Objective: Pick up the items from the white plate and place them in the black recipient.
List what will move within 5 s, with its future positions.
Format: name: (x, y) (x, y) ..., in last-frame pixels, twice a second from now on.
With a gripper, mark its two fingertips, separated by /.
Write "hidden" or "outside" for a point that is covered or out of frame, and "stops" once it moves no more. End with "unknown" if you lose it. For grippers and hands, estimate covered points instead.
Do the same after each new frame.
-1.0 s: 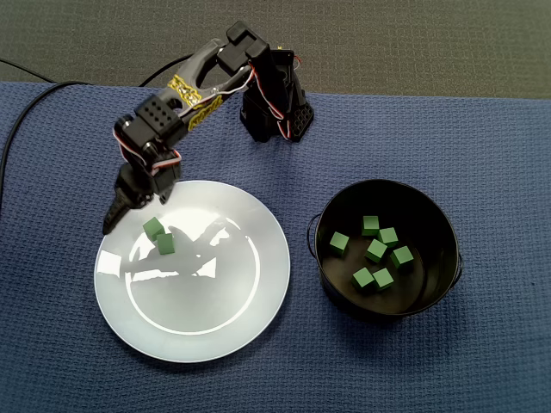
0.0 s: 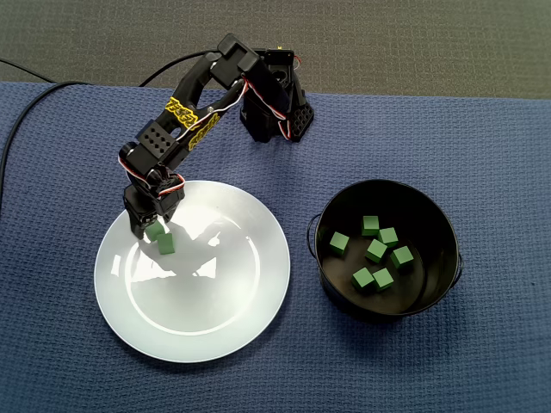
green cube: (154, 229) (136, 214) (254, 205) (369, 227) (403, 261) (405, 271) stops
gripper: (171, 222)/(156, 230) (157, 216)/(154, 217) (203, 202)/(203, 203) (407, 229)/(410, 230) (387, 238)/(415, 250) (224, 173)/(224, 187) (141, 187)/(136, 217) (143, 213)/(144, 244) (148, 220)/(146, 245) (161, 226)/(160, 250) (159, 228)/(159, 231)

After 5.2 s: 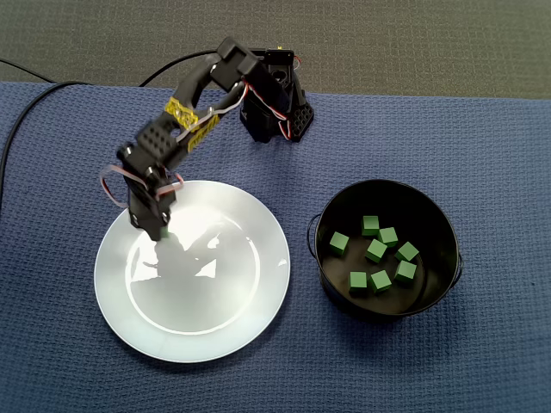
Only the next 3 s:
green cube: (161, 231) (314, 209) (379, 236) (376, 265) (372, 268) stops
gripper: (157, 224)/(157, 226) (255, 184)/(256, 185) (380, 239)/(383, 240) (350, 224)/(393, 235) (271, 167)/(287, 169) (262, 191)/(262, 191) (264, 181)/(264, 181)

